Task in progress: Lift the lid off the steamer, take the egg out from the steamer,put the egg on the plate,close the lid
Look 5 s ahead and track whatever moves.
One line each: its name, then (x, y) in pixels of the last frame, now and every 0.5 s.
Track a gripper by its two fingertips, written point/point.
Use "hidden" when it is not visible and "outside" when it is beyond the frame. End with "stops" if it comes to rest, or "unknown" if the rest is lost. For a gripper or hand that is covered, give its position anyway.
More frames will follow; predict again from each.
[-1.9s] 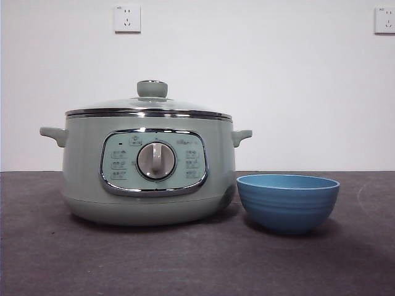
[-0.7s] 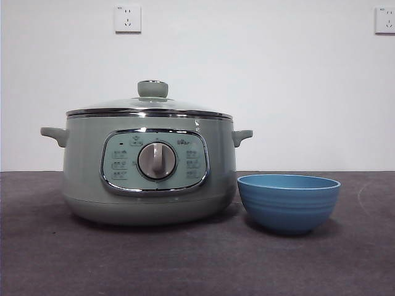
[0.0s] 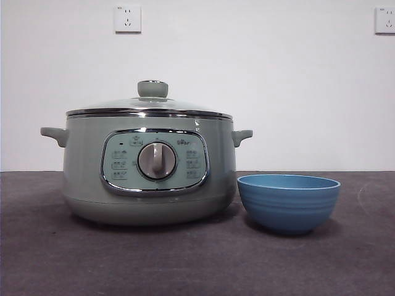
glass steamer lid with green knob: (149, 105) (149, 105) (149, 105) (149, 105) (149, 105) (149, 105) (149, 105) (148, 89) (143, 34) hidden hidden
left gripper: outside outside outside (108, 30)/(144, 7) (139, 85)/(176, 76) (142, 92)/(169, 87) (143, 96)/(166, 92) (140, 77)/(165, 74) (131, 14)/(158, 10) outside outside

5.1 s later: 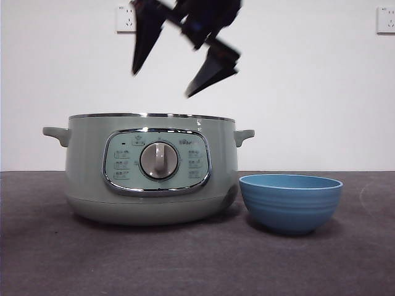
brown egg: hidden hidden hidden hidden (153, 69) hidden (284, 136) (286, 176) hidden hidden hidden
right gripper: (134, 75)/(186, 97) (126, 137)/(175, 150) (118, 164)/(165, 173) (129, 149)/(158, 156) (134, 70)/(166, 80) outside (262, 144)/(298, 140) (264, 185)/(298, 183) (265, 206)/(296, 205) (259, 202)/(293, 202) outside

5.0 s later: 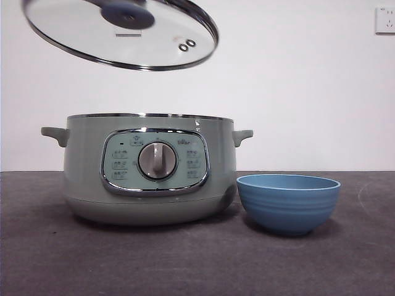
glass steamer lid with green knob: (120, 26) (141, 68) (148, 78) (149, 97) (148, 98) (149, 101) (151, 102) stops
left gripper: outside (133, 45)/(161, 42) (140, 57)/(167, 56) (143, 78)/(170, 78) (141, 81)/(168, 82) (140, 87)/(168, 87) (142, 91)/(168, 90) (143, 94)/(168, 92) (139, 94)/(169, 90) (135, 92)/(171, 84) outside

